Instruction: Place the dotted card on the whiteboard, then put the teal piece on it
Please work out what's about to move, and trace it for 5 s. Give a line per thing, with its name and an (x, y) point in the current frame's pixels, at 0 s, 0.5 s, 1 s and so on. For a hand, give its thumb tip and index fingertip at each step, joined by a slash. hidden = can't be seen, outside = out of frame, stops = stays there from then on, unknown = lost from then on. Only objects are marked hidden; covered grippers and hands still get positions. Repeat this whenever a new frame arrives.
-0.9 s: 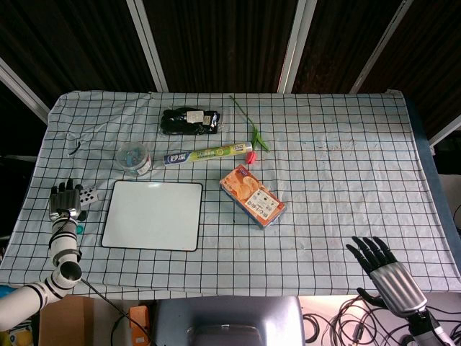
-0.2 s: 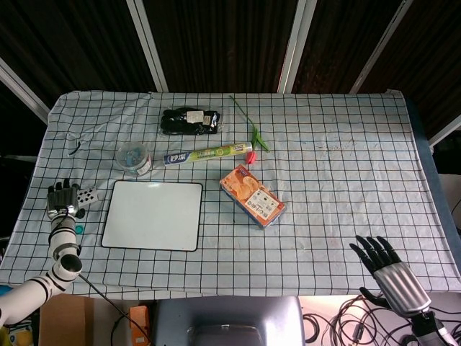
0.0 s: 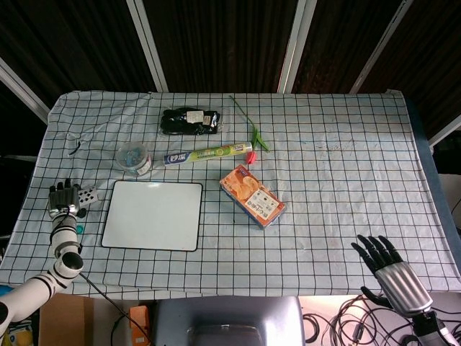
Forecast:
white dotted playing card: (84, 197) (85, 197) (85, 197) (90, 200) (122, 208) (141, 211) stops
left robot hand: (84, 209)/(79, 188) (84, 206)/(81, 188) (84, 206)/(81, 188) (89, 206)/(87, 193) (120, 213)/(121, 201) (137, 220)/(140, 202) (112, 227)/(114, 208) (88, 235)/(89, 219) (80, 238)/(81, 224) (77, 237)/(77, 226) (76, 237)/(75, 226)

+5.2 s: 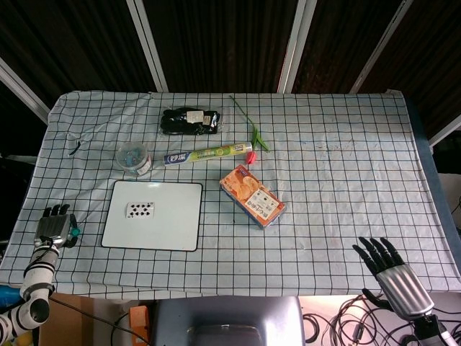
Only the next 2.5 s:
round teal piece: (75, 231) (90, 218) (119, 205) (138, 207) stops
left robot hand: (76, 237)/(75, 226) (89, 224)/(90, 212) (118, 211)/(120, 199) (137, 212)/(139, 200) (134, 216)/(138, 192) (99, 239)/(100, 203)

